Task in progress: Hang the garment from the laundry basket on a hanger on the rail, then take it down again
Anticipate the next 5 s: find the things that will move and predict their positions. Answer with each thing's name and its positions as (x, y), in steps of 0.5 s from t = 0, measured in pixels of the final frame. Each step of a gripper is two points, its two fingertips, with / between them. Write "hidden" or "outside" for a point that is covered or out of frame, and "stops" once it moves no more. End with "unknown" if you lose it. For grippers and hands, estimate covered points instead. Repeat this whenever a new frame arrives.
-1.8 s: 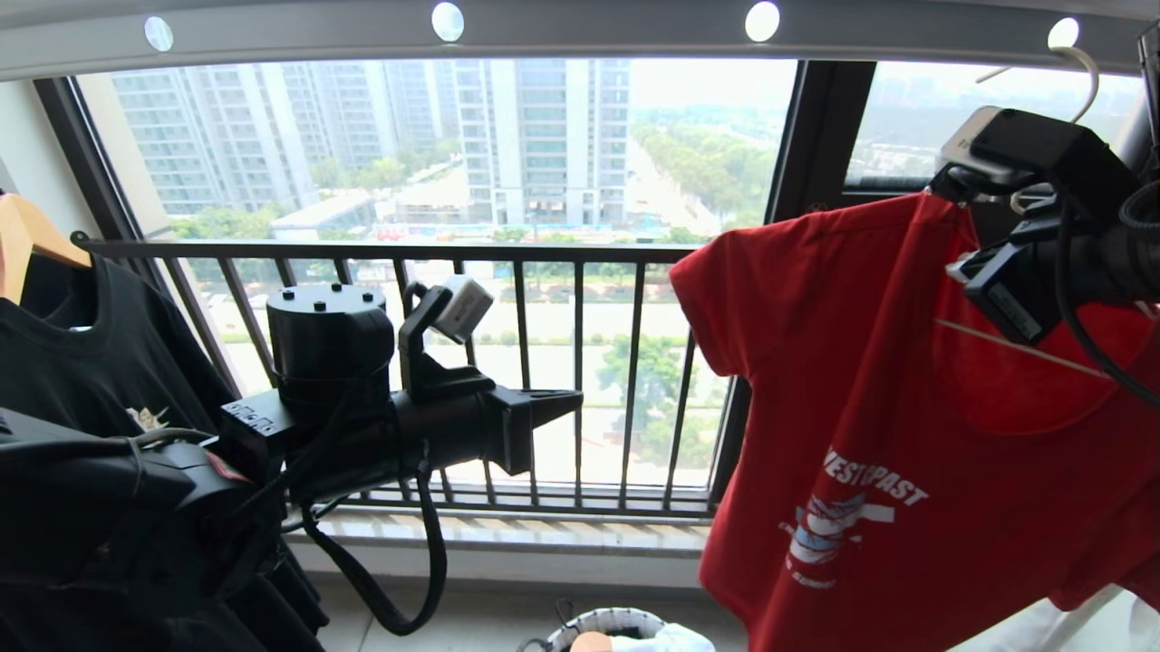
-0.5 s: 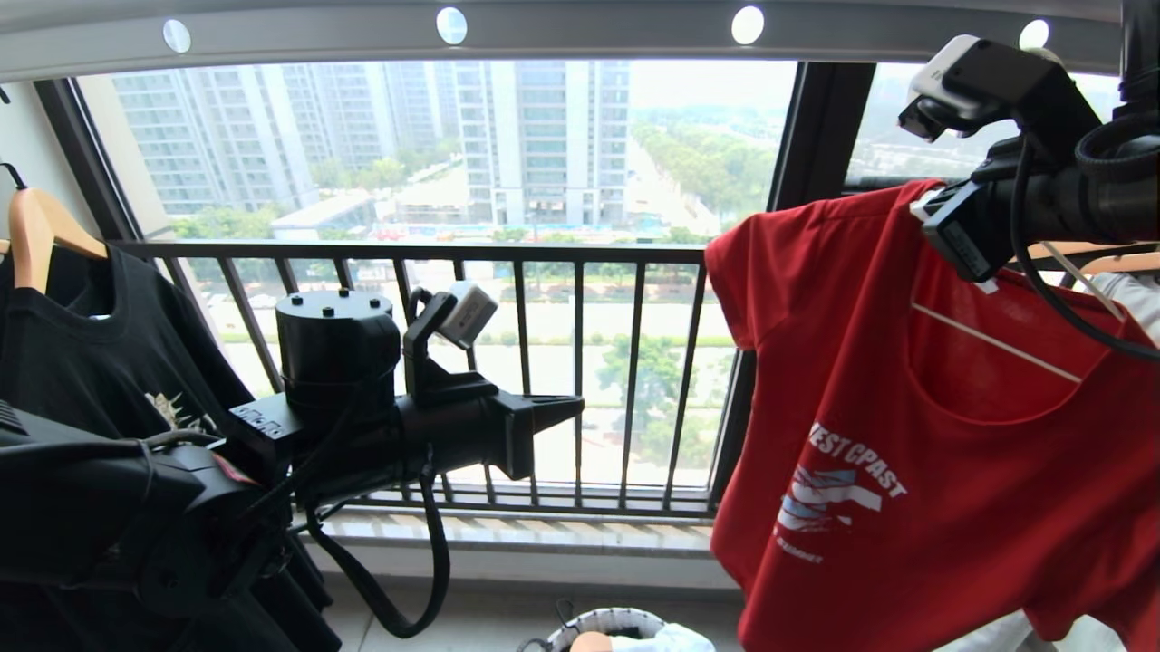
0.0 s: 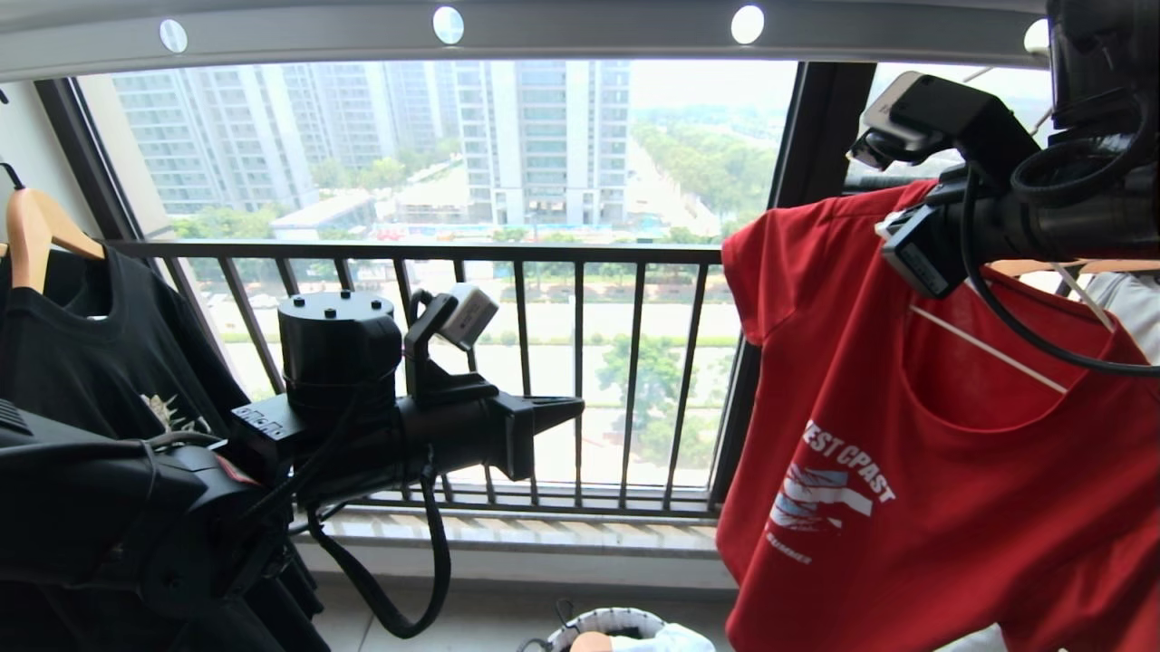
red printed T-shirt: (946, 444) (958, 453) (975, 460) (962, 455) (934, 453) (907, 453) (914, 454) (936, 456) (959, 456) (964, 454) (942, 447)
white wire hanger: (993, 246) (1006, 252) (1031, 254) (1011, 254) (985, 251) (965, 250) (973, 251) (994, 253) (1012, 255) (1015, 255) (996, 246)
robot's right gripper: (888, 229)/(890, 227) (870, 261)/(871, 259) (862, 298)/(864, 297) (924, 317)/(926, 315) (1092, 338)/(1094, 336) outside (1036, 368)/(1112, 283) (1013, 388)/(1109, 291) (1063, 382)/outside (1017, 279)/(1142, 195) (958, 230)/(1051, 174)

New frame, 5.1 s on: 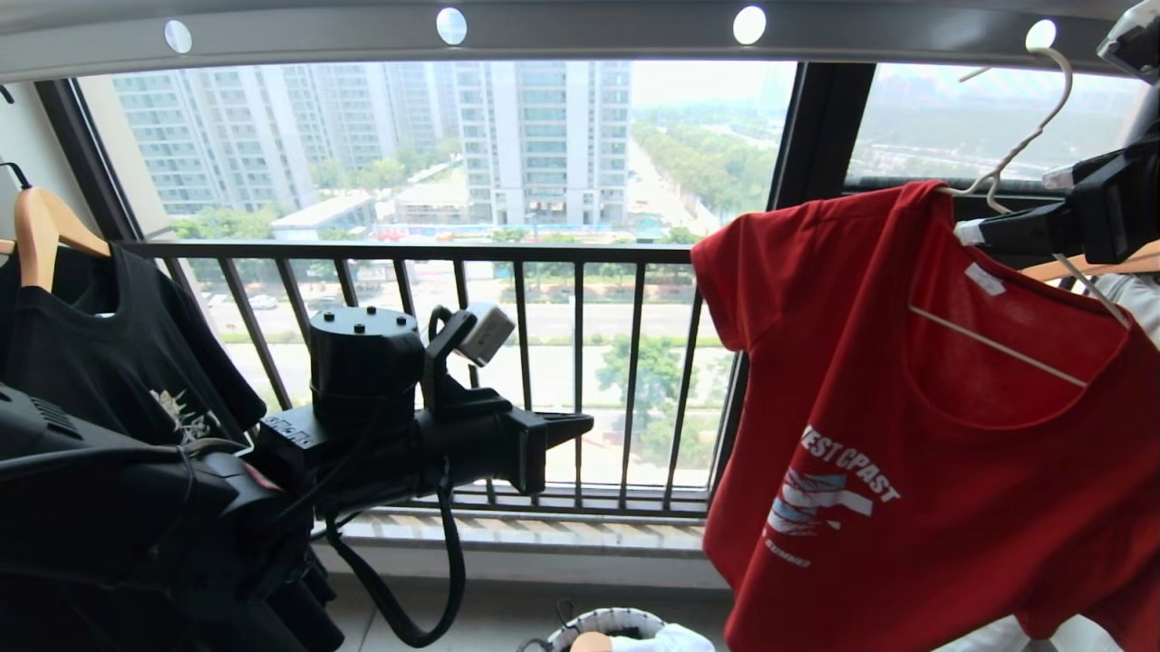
red printed T-shirt: (939, 446) (929, 439) (950, 442) (942, 438) (928, 435) (919, 438) (910, 441) (916, 447) stops
white wire hanger: (993, 244) (986, 241) (999, 239) (991, 239) (984, 239) (976, 241) (968, 242) (967, 244) (974, 244) stops
robot's left gripper: (590, 417)/(592, 418) (591, 421)/(593, 422) (618, 370)/(620, 372) (746, 286)/(749, 287) (847, 316)/(851, 318) (855, 301)/(858, 303) (857, 303)/(861, 304) (843, 273)/(889, 287) (817, 233)/(920, 259) (811, 229)/(928, 265) (835, 238)/(888, 255)
robot's right gripper: (961, 231)/(1044, 183) (975, 227)/(987, 221) (978, 224)/(982, 222) (974, 225)/(976, 223) (967, 229)/(970, 227) (955, 237)/(957, 236) (940, 238)/(943, 236) (939, 237)/(942, 235) (946, 230)/(948, 228) stops

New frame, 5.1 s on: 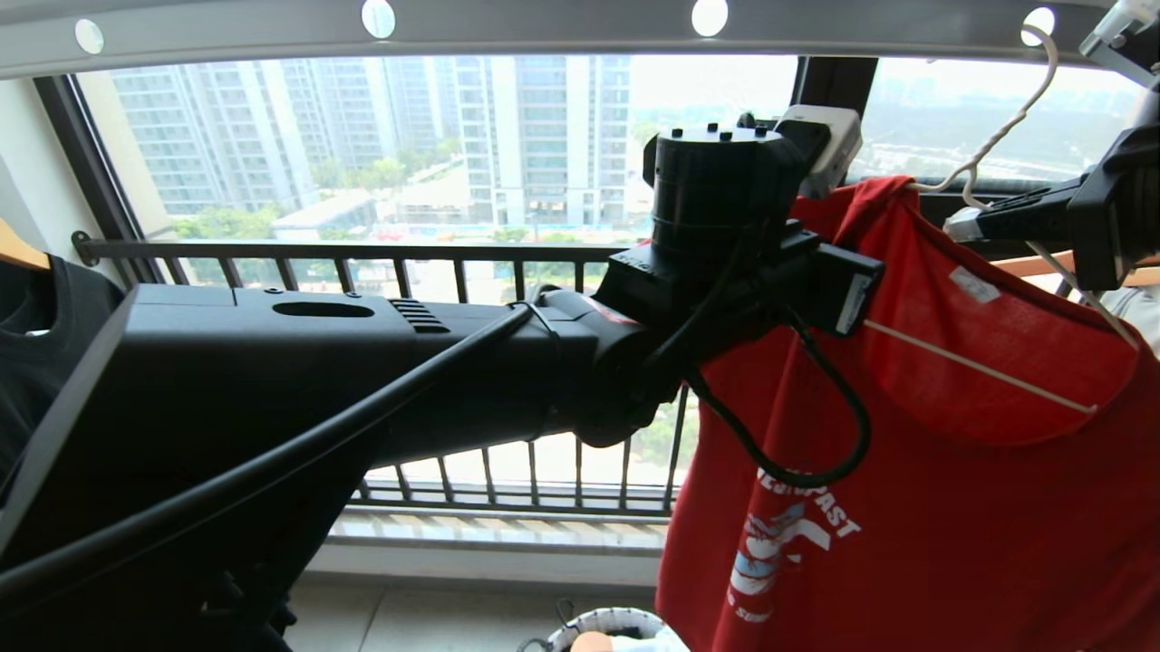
red printed T-shirt: (921, 453) (916, 433) (904, 419) (899, 423) (904, 444) (911, 458) (918, 461) (934, 464) (951, 464) (884, 448) (867, 444)
white wire hanger: (975, 246) (978, 246) (976, 246) (968, 245) (961, 245) (960, 245) (964, 244) (976, 244) (1000, 248) (981, 242) (957, 240)
robot's left gripper: (854, 243)/(862, 245) (843, 193)/(847, 195) (780, 160)/(784, 161) (772, 193)/(776, 194) (754, 195)/(815, 209) (716, 298)/(791, 330) (668, 413)/(672, 415) (549, 446)/(552, 448) (463, 480)/(466, 483) (338, 468)/(342, 470) (20, 469)/(25, 471)
robot's right gripper: (949, 226)/(952, 223) (951, 234)/(954, 232) (955, 239)/(957, 236) (955, 238)/(958, 235) (951, 240)/(953, 238) (943, 245)/(946, 243) (940, 250)/(944, 246) (942, 264)/(982, 229) (1094, 273)/(1156, 205) outside outside

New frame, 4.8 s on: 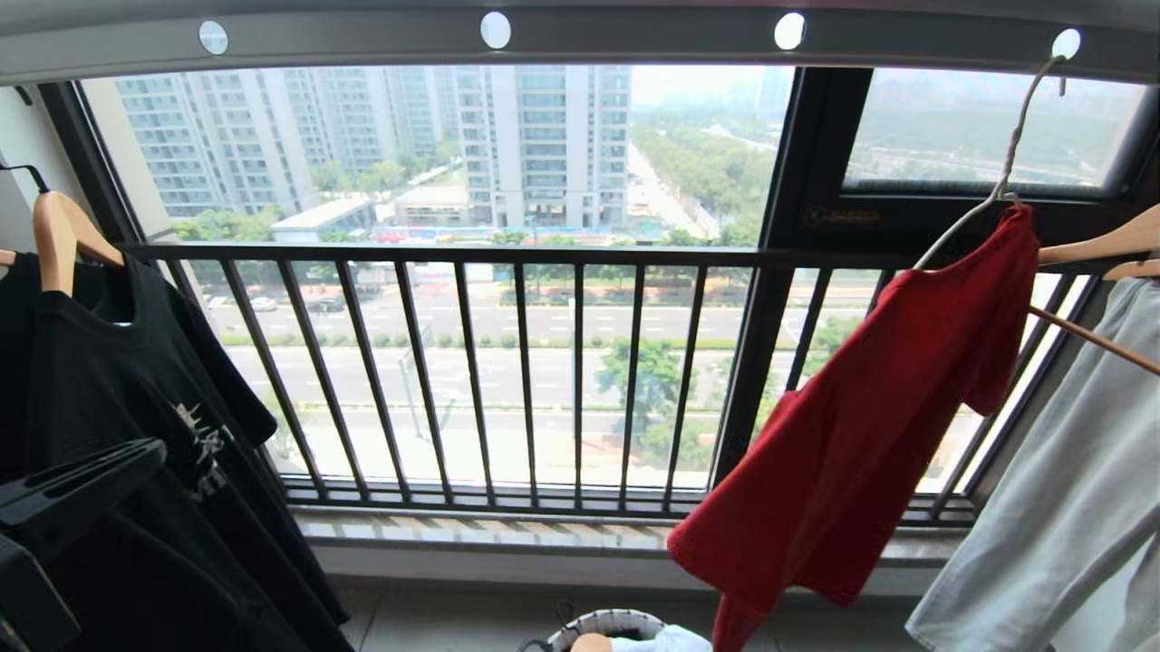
red printed T-shirt: (870, 435) (863, 458) (858, 462) (854, 463) (885, 464) (921, 461) (934, 462) (947, 466) (959, 466) (963, 463) (967, 461)
white wire hanger: (961, 239) (952, 242) (955, 243) (959, 243) (971, 243) (983, 243) (984, 244) (974, 246) (973, 246) (982, 246) (991, 246)
robot's left gripper: (166, 441)/(170, 443) outside outside outside stops

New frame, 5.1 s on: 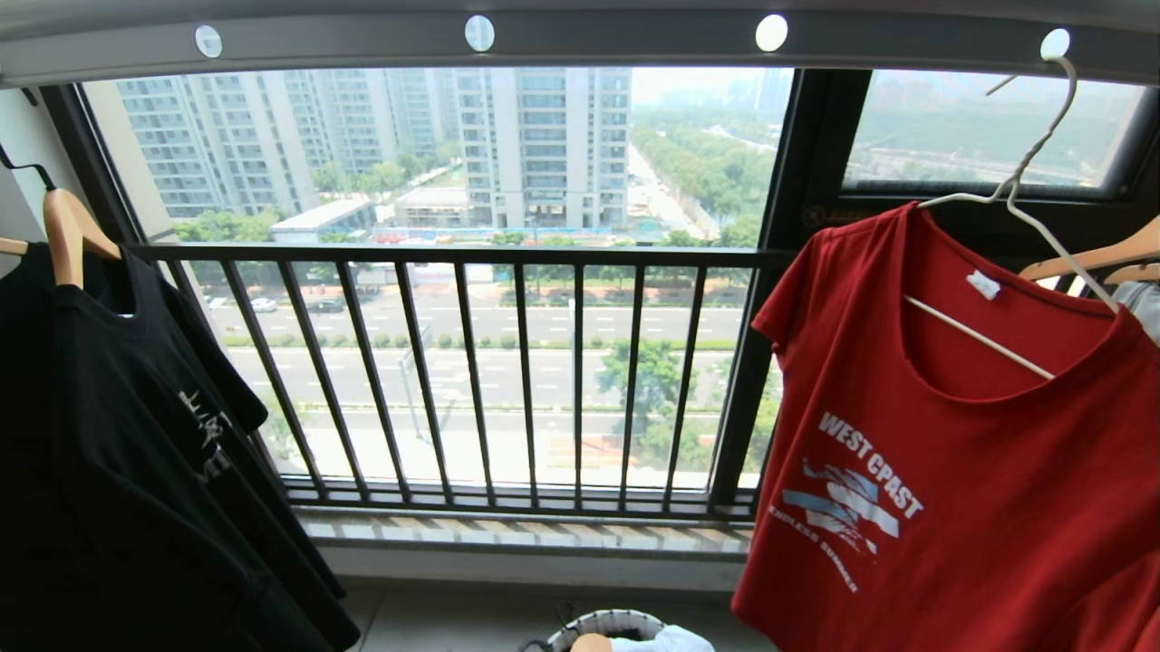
robot's right gripper: outside outside outside outside outside outside outside outside (1069, 216)/(1135, 212) (958, 205)/(1047, 199) (904, 208)/(1001, 202)

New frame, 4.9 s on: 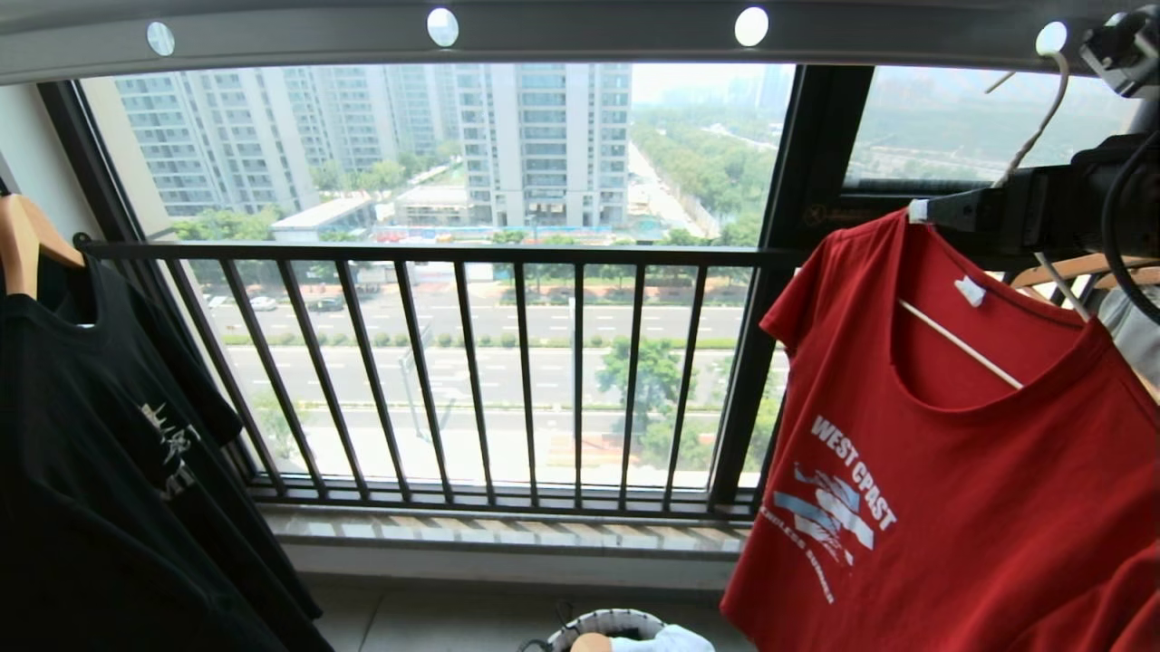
red printed T-shirt: (957, 462) (920, 440) (933, 434) (949, 430) (966, 429) (982, 433) (998, 437) (968, 442) (938, 444) (954, 442) (971, 439)
white wire hanger: (979, 248) (960, 238) (974, 231) (991, 224) (1006, 220) (1019, 217) (1032, 215) (1021, 217) (1016, 224) (1041, 233) (1066, 242)
robot's right gripper: (913, 211)/(1010, 205) (908, 213)/(975, 209) (951, 207)/(956, 207) (972, 193)/(977, 193) (990, 188)/(996, 188) (1016, 179)/(1022, 179) (1014, 173)/(1020, 173) (977, 204)/(982, 203) (977, 194)/(982, 194) (1008, 176)/(1014, 175) (1058, 167)/(1064, 166)

